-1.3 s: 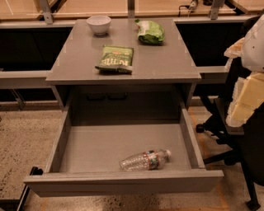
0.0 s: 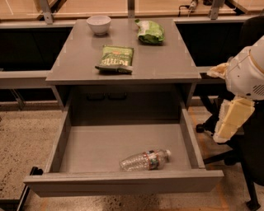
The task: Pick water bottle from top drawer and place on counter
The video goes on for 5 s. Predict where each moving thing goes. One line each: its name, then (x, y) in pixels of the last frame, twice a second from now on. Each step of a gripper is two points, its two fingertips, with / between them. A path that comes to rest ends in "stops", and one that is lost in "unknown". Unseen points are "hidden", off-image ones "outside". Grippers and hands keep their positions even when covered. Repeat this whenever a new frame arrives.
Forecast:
robot gripper with yellow fingers: (217, 140)/(208, 73) (197, 138)/(190, 75) (176, 140)/(169, 83) (176, 142)/(169, 86) (173, 151)/(165, 97) (167, 162)/(159, 110) (163, 166)/(156, 118) (160, 172)/(154, 125) (160, 175)/(154, 127) (159, 175)/(154, 127) (150, 165)/(147, 121)

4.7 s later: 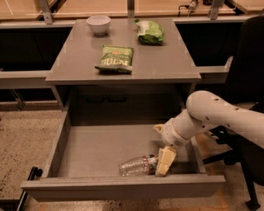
clear plastic water bottle: (144, 165) (143, 163) (138, 147) (131, 129) (130, 128) (130, 126) (131, 123) (131, 120) (129, 117) (122, 114) (105, 107)
robot gripper with yellow fingers: (159, 175)/(154, 127) (147, 162)/(144, 121) (145, 158)/(141, 120) (146, 160)/(141, 120) (144, 163)/(139, 123) (141, 161)/(137, 122) (137, 154)/(137, 116) (133, 148)/(136, 110) (132, 145)/(136, 108) (131, 142)/(133, 113) (127, 135)/(130, 117)

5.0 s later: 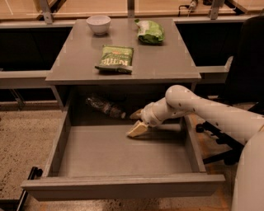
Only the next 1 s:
robot gripper with yellow fingers: (127, 135)/(130, 117) (130, 126)/(129, 123) (127, 130)/(127, 127)

